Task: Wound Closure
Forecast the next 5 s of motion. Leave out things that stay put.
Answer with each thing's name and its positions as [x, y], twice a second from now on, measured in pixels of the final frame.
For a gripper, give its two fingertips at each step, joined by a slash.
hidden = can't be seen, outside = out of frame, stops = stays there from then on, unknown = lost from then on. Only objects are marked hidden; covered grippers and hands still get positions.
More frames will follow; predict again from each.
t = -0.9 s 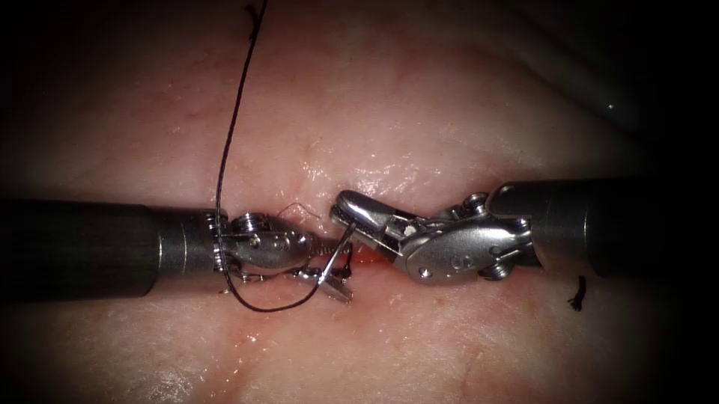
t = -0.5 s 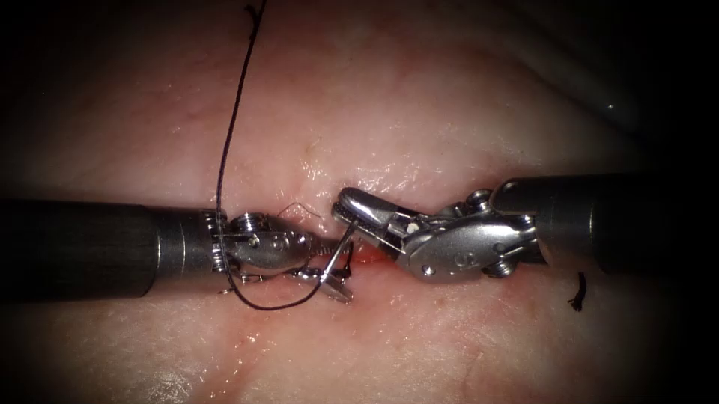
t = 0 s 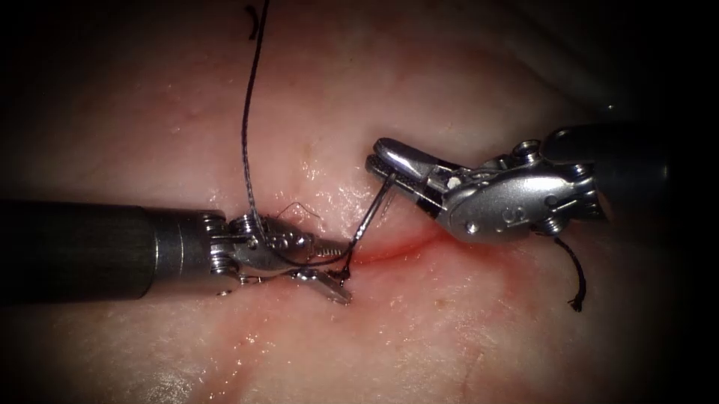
curved suture needle: [372, 213] [421, 169] [432, 163] [431, 162] [419, 174] [408, 201] [392, 244] [389, 264] [397, 257] [406, 229] [406, 204]
black suture thread: [246, 171] [318, 144] [367, 123] [384, 117] [350, 136] [315, 163] [287, 194] [291, 204] [307, 194] [336, 166] [353, 138]
left gripper: [353, 249]/[351, 300] [364, 244]/[363, 300] [394, 261]/[394, 300] [413, 280]/[413, 301] [413, 294]/[412, 305] [408, 299]/[408, 310] [404, 294]/[404, 305] [403, 279]/[404, 305] [409, 284]/[410, 306] [409, 297]/[408, 308] [403, 301]/[402, 312]
right gripper: [376, 145]/[367, 162] [410, 108]/[402, 129] [419, 104]/[413, 126] [417, 105]/[411, 127] [401, 119]/[396, 139] [389, 149]/[386, 168] [374, 196]/[371, 212] [373, 218]/[370, 234] [382, 210]/[379, 226] [392, 185]/[386, 201] [390, 163]/[384, 181]

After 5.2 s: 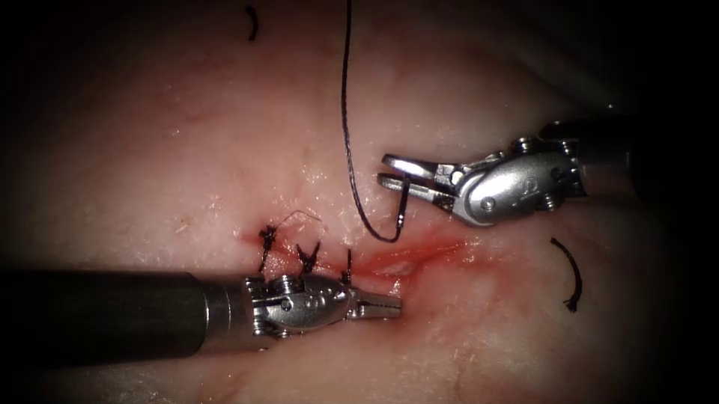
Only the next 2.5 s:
curved suture needle: [401, 199] [395, 183] [393, 180] [387, 220] [382, 259] [380, 270]
black suture thread: [346, 134] [354, 94] [359, 66] [340, 83] [345, 90] [348, 90]
right gripper: [383, 159]/[377, 178] [373, 131]/[370, 151] [371, 126]/[364, 146] [366, 158]/[357, 178] [364, 201]/[356, 215] [363, 213]/[356, 226]

